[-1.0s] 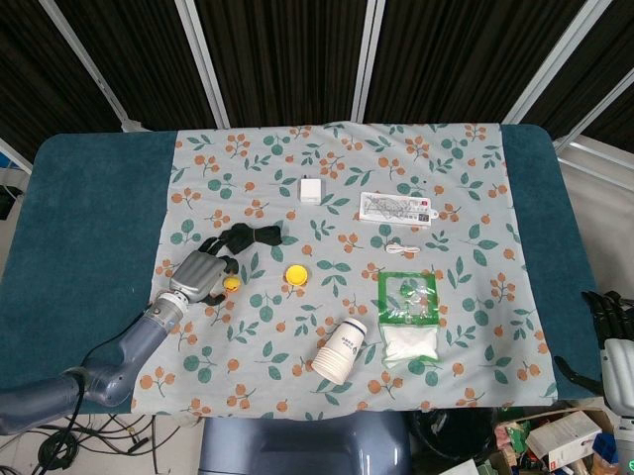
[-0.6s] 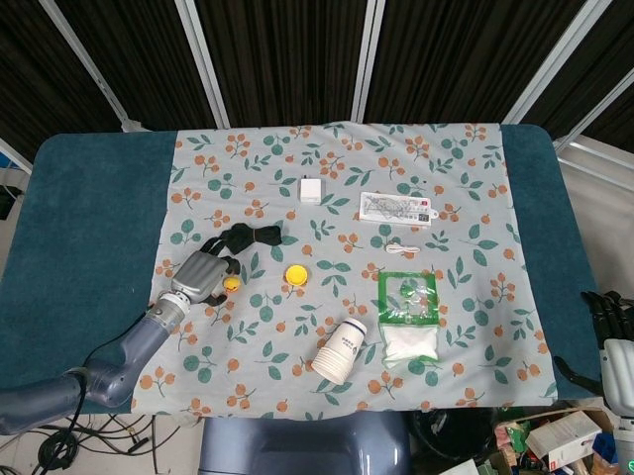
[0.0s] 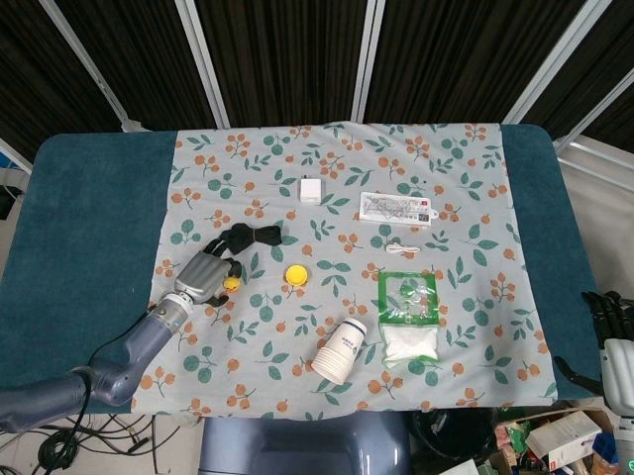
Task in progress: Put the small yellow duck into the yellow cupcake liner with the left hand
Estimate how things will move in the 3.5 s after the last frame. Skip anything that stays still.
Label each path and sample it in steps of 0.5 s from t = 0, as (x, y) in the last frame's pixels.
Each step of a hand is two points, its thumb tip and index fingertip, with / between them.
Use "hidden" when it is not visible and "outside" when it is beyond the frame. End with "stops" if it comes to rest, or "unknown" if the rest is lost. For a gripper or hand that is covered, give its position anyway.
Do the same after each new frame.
small yellow duck: (231, 284) (231, 288) (231, 283) (264, 268) (292, 270) (296, 274) stops
left hand: (228, 297)/(236, 277) (231, 295)/(235, 282) (232, 291)/(236, 276) (265, 276)/(269, 261) (292, 279)/(301, 259) (287, 290)/(313, 244) (280, 277)/(304, 221) (118, 294)/(109, 223)

